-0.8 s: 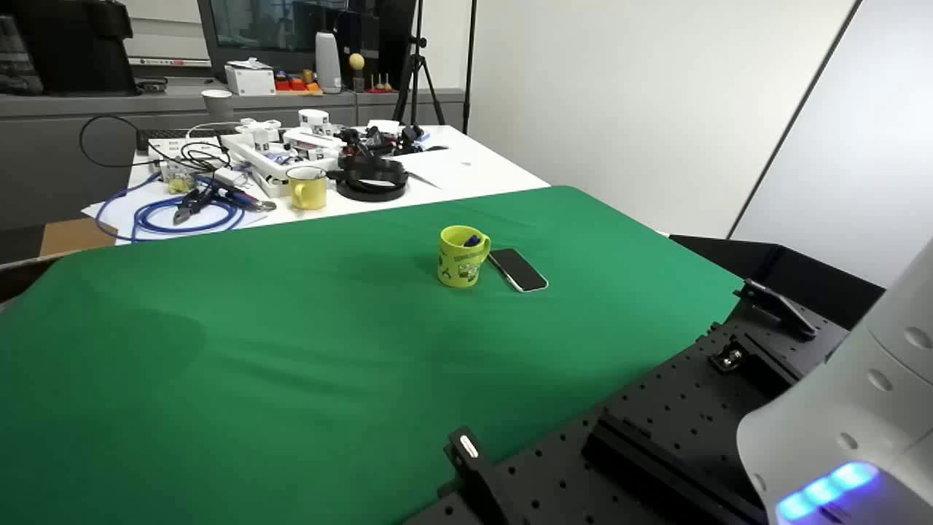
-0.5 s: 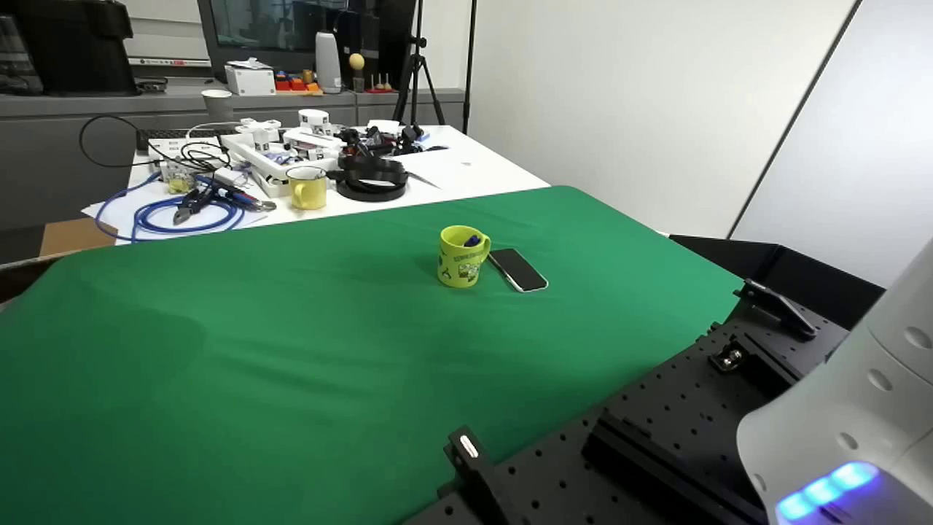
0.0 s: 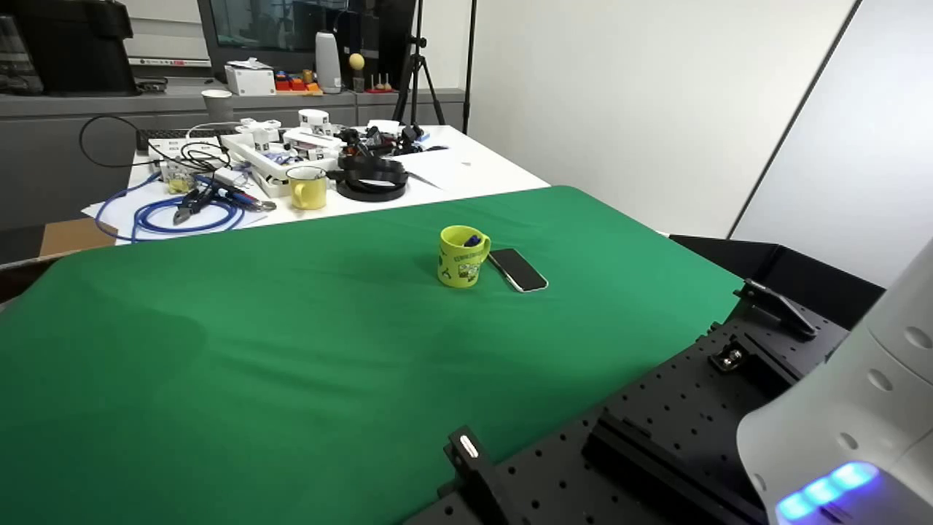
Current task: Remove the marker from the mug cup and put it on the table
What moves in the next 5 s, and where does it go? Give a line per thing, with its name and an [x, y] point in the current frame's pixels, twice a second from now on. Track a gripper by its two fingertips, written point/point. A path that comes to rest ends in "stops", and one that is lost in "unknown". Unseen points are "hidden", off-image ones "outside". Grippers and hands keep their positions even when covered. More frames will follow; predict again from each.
gripper: outside [606, 40]/[582, 41] [545, 116]/[516, 121] [513, 144]/[482, 148] [513, 146]/[481, 150] [517, 178]/[480, 174] [523, 218]/[483, 208] [502, 235]/[462, 222] [486, 243]/[456, 233] [476, 245]/[466, 242] [473, 247]/[464, 244]

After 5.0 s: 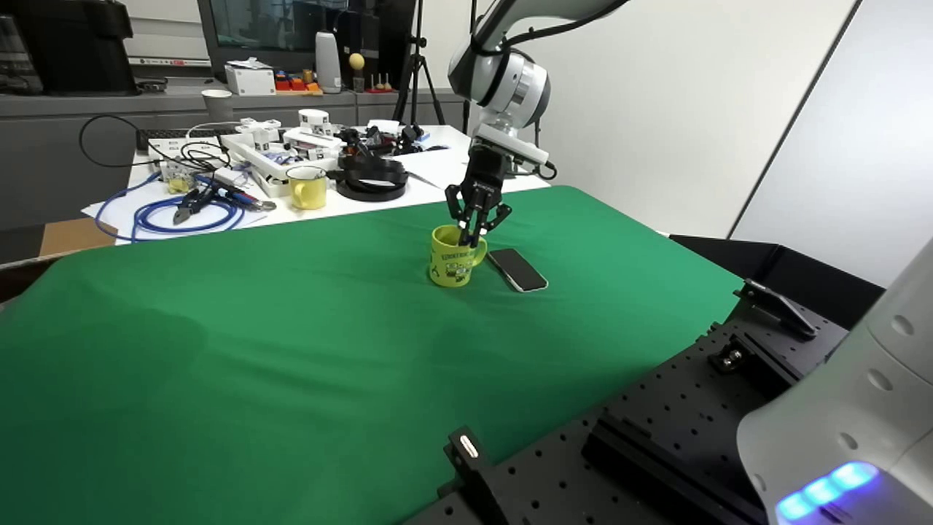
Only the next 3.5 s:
white marker with blue cap: [456, 255] [453, 249] [430, 194] [407, 190] [352, 232] [306, 242] [318, 277] [319, 300]
gripper: [473, 247]/[464, 244] [470, 242]/[461, 239] [452, 187]/[443, 183] [433, 175]/[425, 172] [385, 245]/[377, 246] [334, 255]/[326, 257] [355, 291]/[345, 297] [360, 264]/[331, 280]

